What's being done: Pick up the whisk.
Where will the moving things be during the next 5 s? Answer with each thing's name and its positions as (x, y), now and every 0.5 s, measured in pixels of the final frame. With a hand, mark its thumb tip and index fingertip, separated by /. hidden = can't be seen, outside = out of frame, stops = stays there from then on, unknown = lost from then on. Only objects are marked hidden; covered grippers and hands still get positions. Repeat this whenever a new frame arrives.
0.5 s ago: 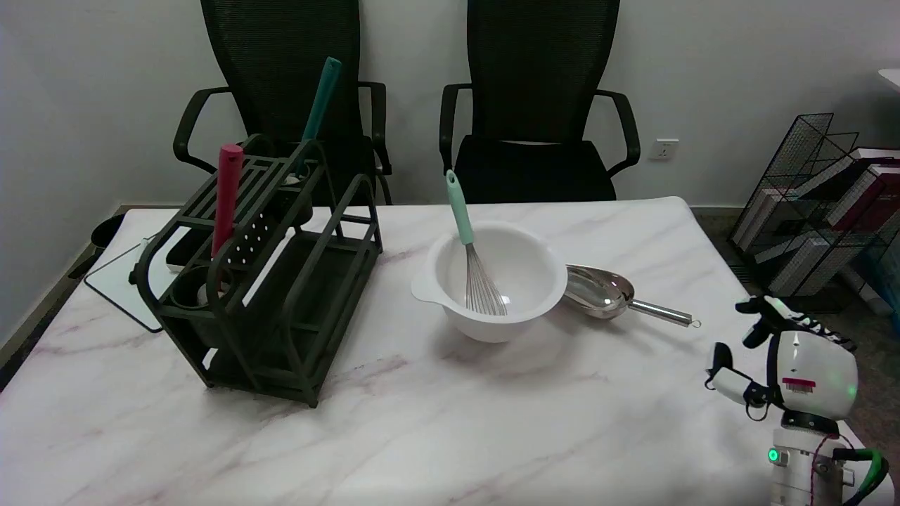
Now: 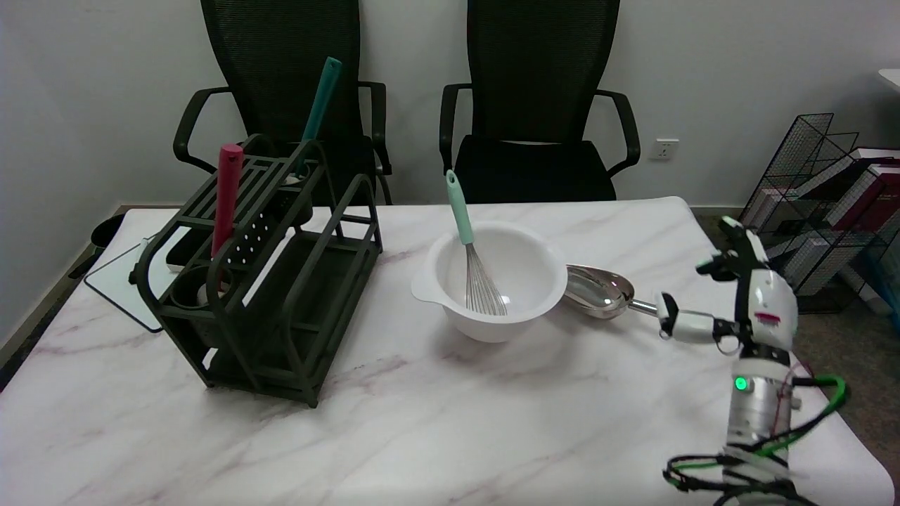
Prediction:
right robot hand: (662, 295)/(699, 268) (616, 221)/(637, 198) (570, 147)/(575, 128) (534, 130)/(529, 127) (499, 128)/(488, 143) (467, 141)/(455, 156) (446, 155)/(437, 167) (442, 158)/(433, 169) (445, 157)/(434, 168) (452, 157)/(438, 165) (460, 161)/(444, 168)

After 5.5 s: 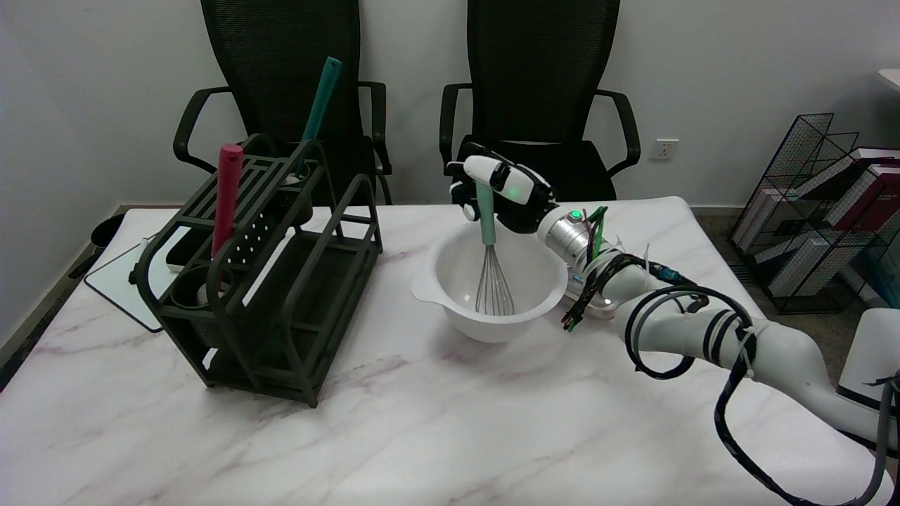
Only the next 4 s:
whisk with mint green handle: (491, 246) (499, 245) (503, 245) (503, 244) (503, 242) (511, 232) (543, 204) (630, 150) (731, 215)
right robot hand: (465, 163)/(450, 170) (470, 166)/(456, 171) (482, 170)/(475, 188) (482, 167)/(497, 198) (483, 162)/(512, 202) (502, 143)/(530, 189) (561, 98)/(579, 155) (702, 31)/(692, 105) (821, 118)/(803, 183)

